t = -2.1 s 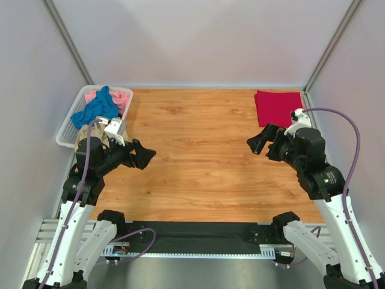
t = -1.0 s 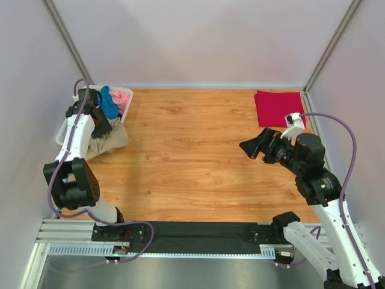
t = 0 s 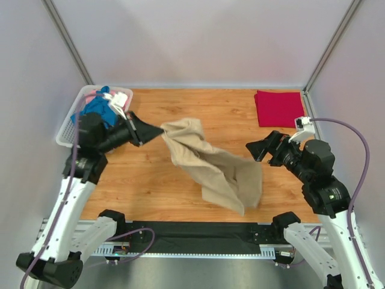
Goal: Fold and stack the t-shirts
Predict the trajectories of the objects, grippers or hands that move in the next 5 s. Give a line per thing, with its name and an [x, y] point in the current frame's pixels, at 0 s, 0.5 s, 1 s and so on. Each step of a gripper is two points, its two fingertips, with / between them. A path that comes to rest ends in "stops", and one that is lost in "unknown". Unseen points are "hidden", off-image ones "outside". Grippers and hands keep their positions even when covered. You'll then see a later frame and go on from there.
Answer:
beige t-shirt: [215, 166] [212, 186] [212, 187] [212, 187] [212, 186] [217, 179] [221, 172] stops
robot's left gripper: [163, 129]/[163, 129] [157, 164]/[165, 163] [174, 177]/[185, 178] [182, 178]/[182, 178] [182, 172]/[182, 172] [172, 164]/[172, 164] [164, 157]/[168, 156] [178, 159]/[185, 163] [184, 178]/[191, 184] [182, 180]/[189, 187] [185, 173]/[189, 176]
robot's right gripper: [247, 144]/[265, 146] [231, 173]/[245, 176] [226, 188]/[239, 191] [241, 181]/[257, 187] [251, 181]/[260, 186] [272, 159]/[272, 159] [257, 144]/[257, 144] [243, 134]/[250, 136] [253, 145]/[261, 149] [256, 149]/[265, 153] [254, 154]/[262, 159]

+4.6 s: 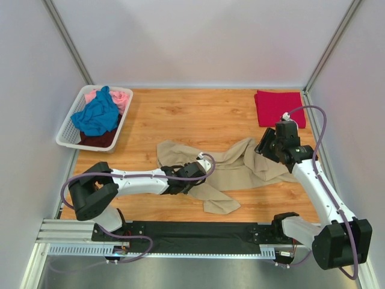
beige t-shirt: [221, 171] [221, 171] [221, 171] [220, 171] [219, 172] [212, 159] [203, 160] [209, 175] [218, 149] [210, 99] [213, 127]
robot's left gripper: [183, 179]/[187, 184] [188, 173]/[188, 173] [175, 146]/[175, 146] [166, 143]/[166, 143] [167, 145]/[167, 145] [152, 127]/[152, 127] [59, 114]/[59, 114] [62, 116]/[62, 116] [132, 75]/[132, 75] [108, 52]/[108, 52] [137, 150]/[137, 150]
robot's right gripper: [256, 149]/[265, 153] [253, 156]/[262, 160] [256, 167]/[264, 173] [267, 164]/[271, 171] [265, 167]/[266, 170] [287, 137]/[287, 137] [360, 118]/[360, 118] [365, 132]/[365, 132] [298, 81]/[298, 81] [337, 49]/[337, 49] [295, 161]/[295, 161]

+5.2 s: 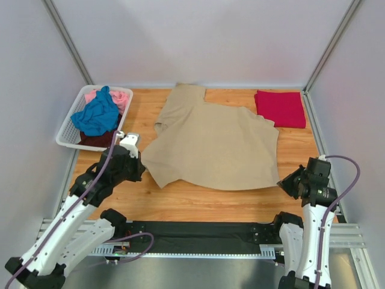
robot's left gripper: [145, 168]/[145, 168] [143, 166]/[143, 166] [134, 168]/[134, 168] [129, 171]/[129, 171] [147, 164]/[147, 164] [151, 153]/[151, 153] [153, 136]/[153, 136] [156, 128]/[156, 128] [143, 131]/[143, 131] [133, 140]/[133, 140] [132, 151]/[132, 151]
robot's right gripper: [279, 183]/[279, 183] [286, 179]/[286, 179] [289, 182]/[289, 182] [291, 193]/[291, 193] [288, 182]/[288, 182] [291, 178]/[291, 178] [292, 175]/[292, 175] [290, 172]/[290, 172] [291, 170]/[291, 170] [293, 172]/[293, 172] [291, 178]/[291, 178]

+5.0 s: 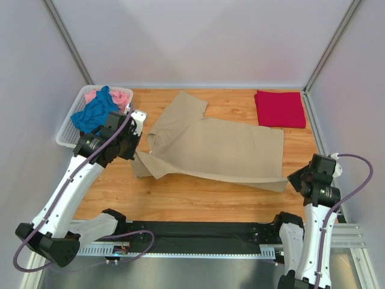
beige t-shirt: [211, 144] [215, 144] [219, 144] [224, 144] [219, 142] [212, 139] [204, 136] [205, 138] stops
robot's left gripper: [132, 151]/[132, 151] [131, 110]/[131, 110] [69, 94]/[69, 94] [121, 63]/[121, 63] [105, 16]/[105, 16] [115, 98]/[115, 98] [136, 154]/[136, 154] [129, 160]/[129, 160] [142, 162]/[142, 162] [145, 164]/[145, 164] [143, 151]/[143, 151]
robot's right gripper: [291, 178]/[291, 178] [307, 134]/[307, 134] [358, 99]/[358, 99] [324, 58]/[324, 58] [332, 16]/[332, 16] [304, 94]/[304, 94] [283, 149]/[283, 149] [285, 159]/[285, 159] [289, 166]/[289, 166] stops

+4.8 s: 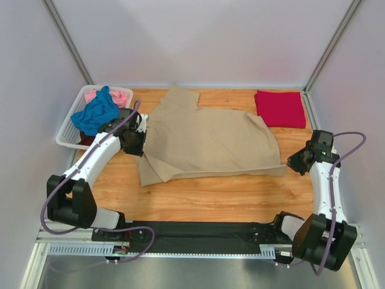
robot's left gripper: [142, 155]/[142, 155] [146, 144]/[146, 144] [145, 139]/[145, 139] [142, 135]/[142, 135] [145, 131]/[145, 131] [143, 139]/[148, 140] [148, 162]/[153, 162] [136, 162]/[140, 162] [152, 152]/[158, 152] [161, 154]/[169, 153] [163, 152]/[168, 151]
robot's right gripper: [289, 164]/[289, 164] [287, 164]/[287, 164] [284, 159]/[284, 159] [281, 157]/[281, 157] [281, 151]/[282, 152] [278, 153]/[281, 157] [275, 166]/[277, 169] [280, 171]/[282, 173] [268, 156]/[271, 158] [263, 154]/[266, 156] [263, 153]/[266, 155]

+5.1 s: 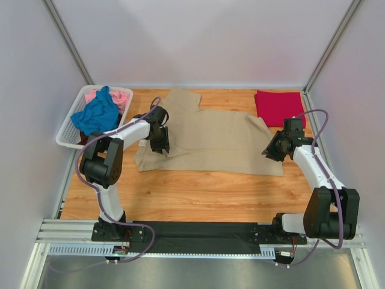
beige t-shirt: [208, 137] [208, 137] [208, 137] [208, 137] [208, 137] [208, 137] [208, 137] [208, 137] [208, 137] [207, 138] [205, 148]
robot's left gripper: [163, 153]/[169, 152] [163, 150]/[168, 148] [165, 151]/[169, 147] [164, 155]/[168, 151] [167, 156]/[169, 153] [170, 142]/[170, 142] [176, 137]/[176, 137] [180, 136]/[181, 136] [162, 134]/[174, 132] [148, 160]/[158, 157] [142, 174]/[152, 170]
robot's right gripper: [263, 153]/[266, 155] [262, 153]/[265, 156] [262, 153]/[265, 156] [264, 154]/[267, 156] [264, 154]/[267, 156] [264, 154]/[266, 156] [263, 155]/[266, 157] [263, 155]/[266, 157] [262, 158]/[264, 160] [265, 164]/[267, 165] [268, 176]/[270, 177]

